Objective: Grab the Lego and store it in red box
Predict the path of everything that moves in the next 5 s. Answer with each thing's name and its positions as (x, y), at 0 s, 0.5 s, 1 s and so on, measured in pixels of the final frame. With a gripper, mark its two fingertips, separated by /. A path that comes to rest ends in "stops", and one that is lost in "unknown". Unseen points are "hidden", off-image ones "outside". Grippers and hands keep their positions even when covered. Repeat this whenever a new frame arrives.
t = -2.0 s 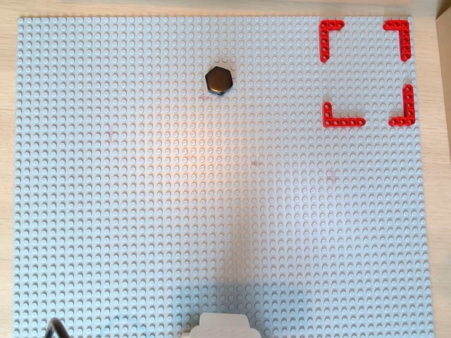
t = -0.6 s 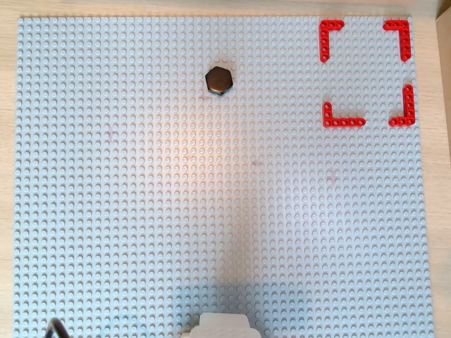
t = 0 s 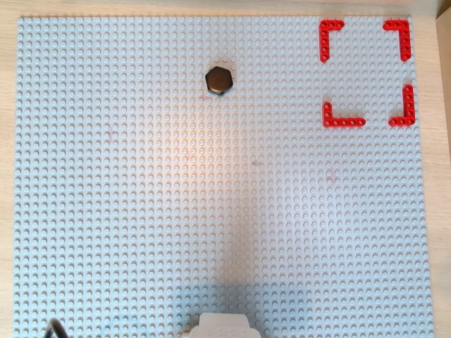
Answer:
white robot gripper: outside outside (144, 173)/(173, 169) (223, 92)/(241, 92) (227, 88)/(244, 89) (226, 94)/(246, 95) (217, 92)/(240, 93) (211, 86)/(238, 85) (210, 71)/(243, 68) (209, 72)/(245, 69) (207, 82)/(242, 80)

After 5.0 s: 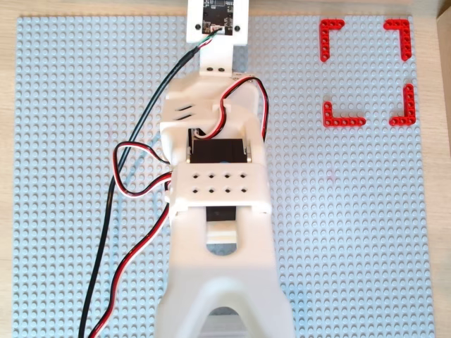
white robot gripper: (207, 82)/(242, 80) (209, 80)/(238, 79) (209, 80)/(235, 79) (210, 78)/(235, 78) (219, 68)/(244, 69) (240, 61)/(265, 64) (310, 67)/(334, 76) (365, 73)/(387, 87) (357, 76)/(380, 90) (316, 133)/(338, 144) (267, 204)/(288, 212)

